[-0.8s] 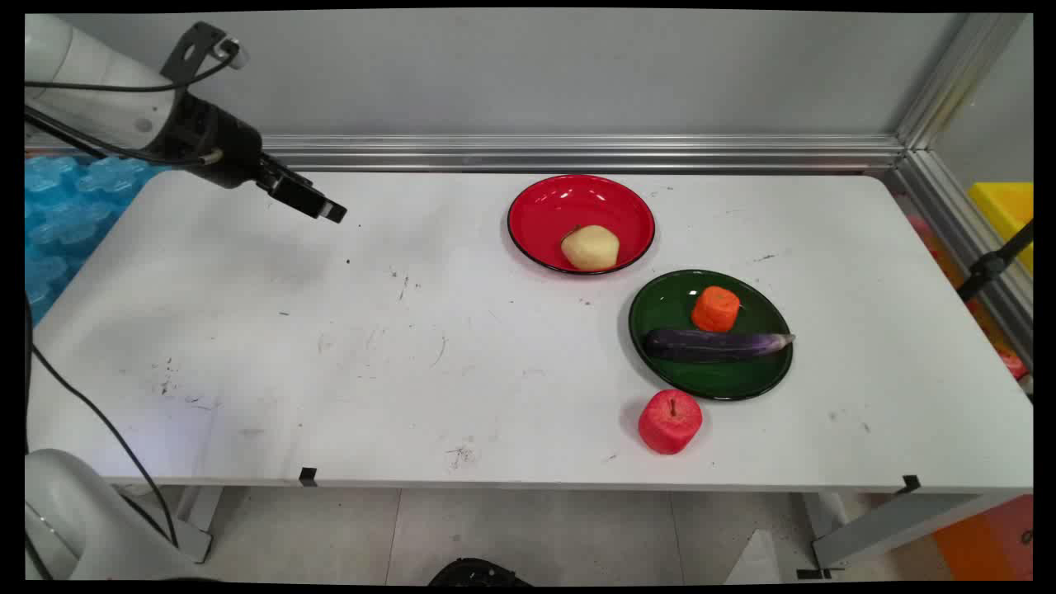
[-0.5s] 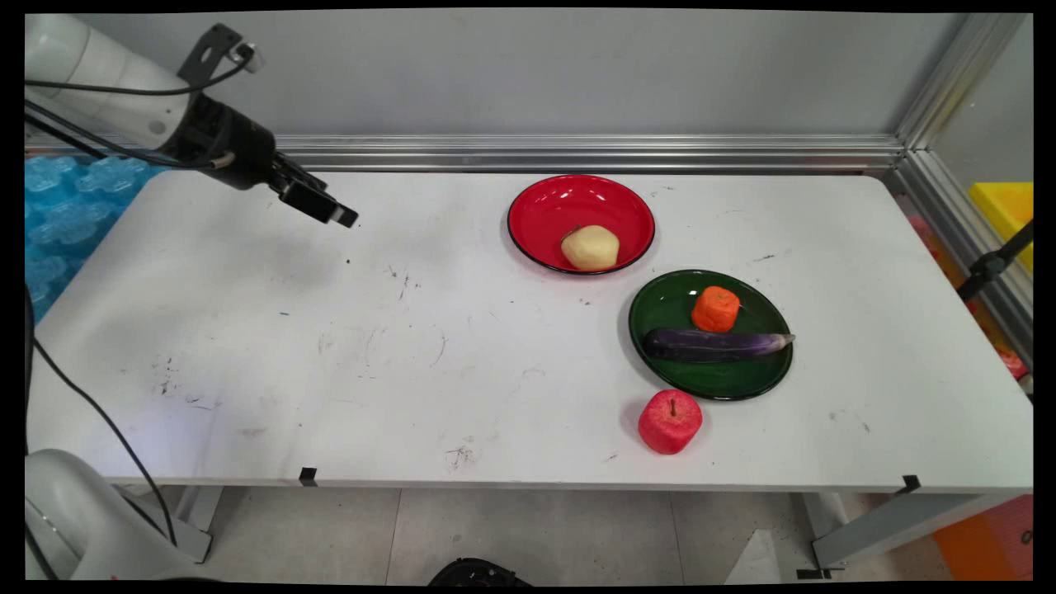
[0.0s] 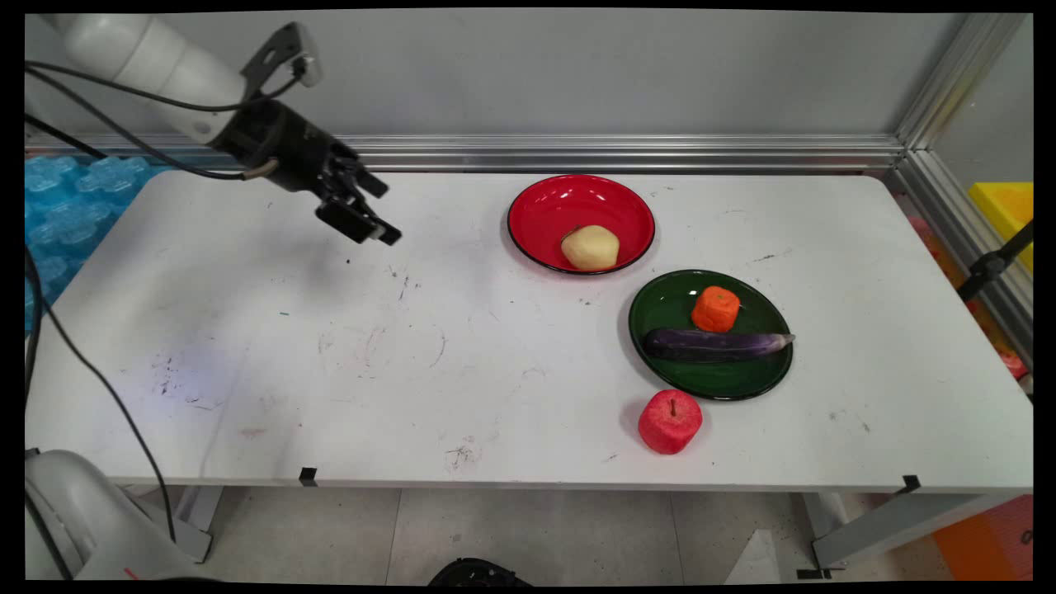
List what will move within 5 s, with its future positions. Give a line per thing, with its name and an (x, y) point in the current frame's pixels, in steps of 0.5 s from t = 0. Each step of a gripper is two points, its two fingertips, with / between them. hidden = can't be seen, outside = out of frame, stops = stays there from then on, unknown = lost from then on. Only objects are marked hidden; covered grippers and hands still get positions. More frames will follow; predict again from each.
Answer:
purple eggplant: (714, 345) (714, 345) (714, 345) (714, 345) (714, 345) (714, 345) (714, 343) (715, 341) (714, 324) (677, 303) (613, 303)
black robot gripper: (396, 238)/(384, 191) (469, 242)/(470, 186) (547, 255)/(553, 198) (625, 273)/(634, 216) (667, 312)/(677, 259) (680, 340)/(693, 292) (689, 347)/(697, 311) (696, 352)/(701, 328) (693, 334)/(699, 310) (658, 316)/(664, 292) (596, 318)/(602, 295)

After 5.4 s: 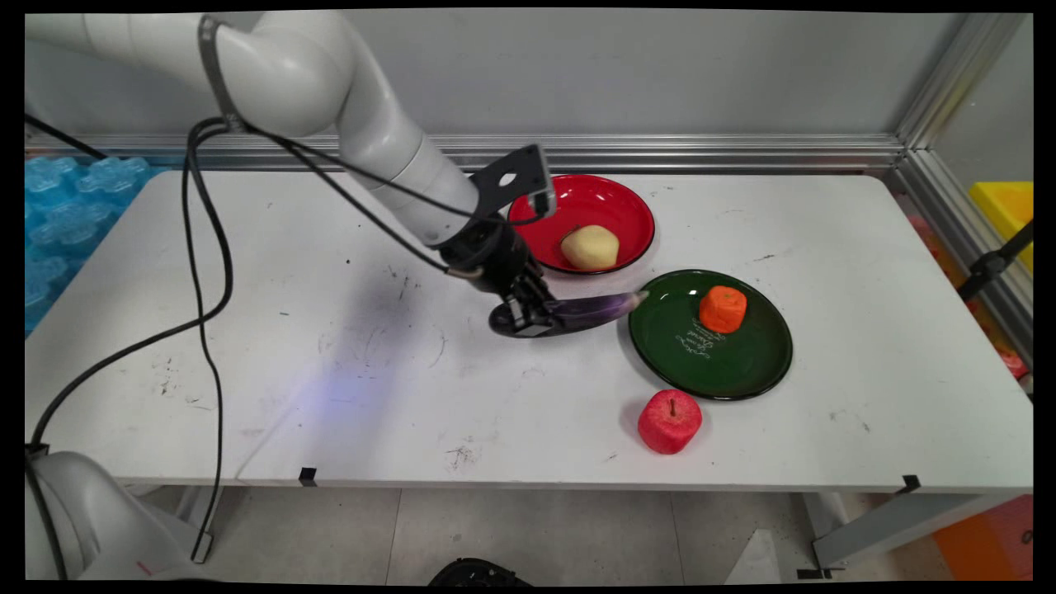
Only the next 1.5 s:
purple eggplant: (564, 315) (547, 339) (551, 367) (553, 380)
black robot gripper: (546, 330)/(553, 307) (531, 354)/(538, 329) (532, 380)/(539, 356) (537, 402)/(541, 357)

